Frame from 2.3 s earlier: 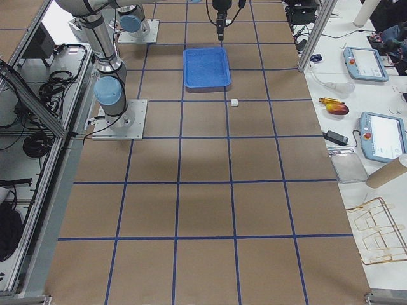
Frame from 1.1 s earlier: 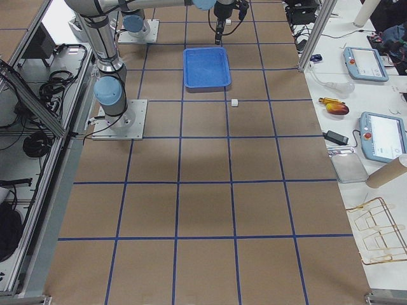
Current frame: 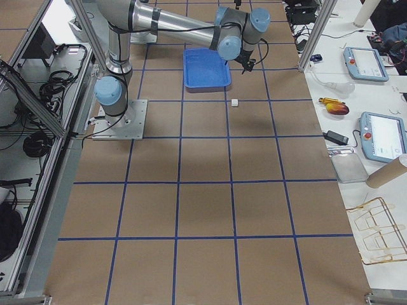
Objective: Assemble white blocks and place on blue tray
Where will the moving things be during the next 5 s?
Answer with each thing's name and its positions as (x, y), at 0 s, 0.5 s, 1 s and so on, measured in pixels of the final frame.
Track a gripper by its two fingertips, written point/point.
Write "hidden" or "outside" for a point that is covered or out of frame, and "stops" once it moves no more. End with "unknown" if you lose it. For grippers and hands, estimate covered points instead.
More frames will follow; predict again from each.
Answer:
small white block: hidden hidden (228, 22) (228, 22) (228, 22) (229, 21) (224, 29) (217, 42) (211, 53) (208, 59) (206, 64)
right gripper: (243, 74)/(226, 64) (244, 84)/(225, 79) (244, 94)/(225, 93) (243, 98)/(224, 98) (242, 102)/(222, 102) (243, 103)/(224, 103) (243, 103)/(228, 103) (241, 103)/(230, 103) stops
left gripper: (237, 10)/(237, 6) (233, 17)/(233, 13) (228, 24)/(229, 18) (228, 24)/(228, 19) (227, 24)/(228, 20) (227, 23)/(228, 19) (223, 31)/(224, 27) (215, 44)/(216, 41) (209, 55)/(210, 52) (206, 61)/(208, 58) (204, 66)/(206, 62)

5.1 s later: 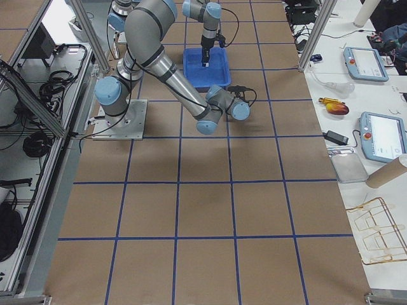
right gripper: (238, 103)/(231, 103) (238, 103)/(231, 103) (236, 99)/(229, 99) (228, 87)/(221, 87) (220, 76)/(213, 76) (214, 69)/(207, 69) (213, 69)/(206, 69) (212, 69)/(205, 69) (210, 69)/(203, 69) (208, 69)/(201, 69) (206, 69)/(199, 69)
left gripper: (204, 66)/(205, 63) (208, 63)/(209, 59) (210, 61)/(211, 56) (208, 59)/(209, 54) (207, 58)/(208, 53) stops

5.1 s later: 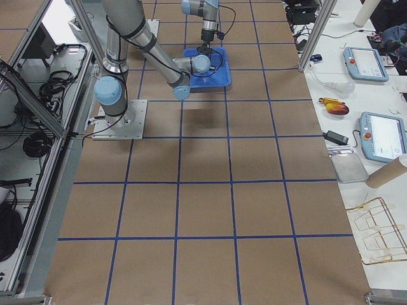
right gripper: (205, 69)/(198, 69) (205, 70)/(199, 70) (205, 70)/(199, 70) (205, 71)/(199, 71) (206, 71)/(199, 71) (206, 71)/(200, 71) (213, 66)/(203, 66) (222, 60)/(207, 59) (231, 55)/(213, 52) (241, 52)/(224, 47) (248, 50)/(232, 42)
left gripper: (206, 57)/(207, 52) (206, 57)/(207, 52) (206, 57)/(207, 52) (206, 57)/(207, 52) (206, 57)/(207, 52) (206, 57)/(207, 52) (206, 57)/(206, 52) (206, 58)/(206, 53) (208, 56)/(208, 51) (214, 51)/(214, 46) (219, 46)/(219, 41)

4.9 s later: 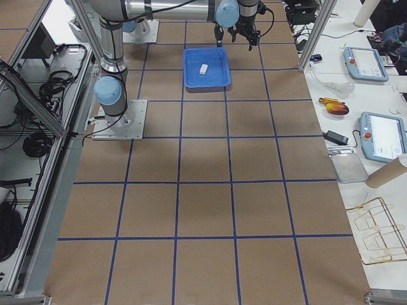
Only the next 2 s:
right gripper: (250, 50)/(233, 42) (235, 49)/(226, 41) (221, 48)/(220, 41) (218, 48)/(217, 41) (215, 48)/(215, 41)
left gripper: (219, 47)/(219, 42) (217, 41)/(218, 36) (216, 36)/(216, 31) outside outside

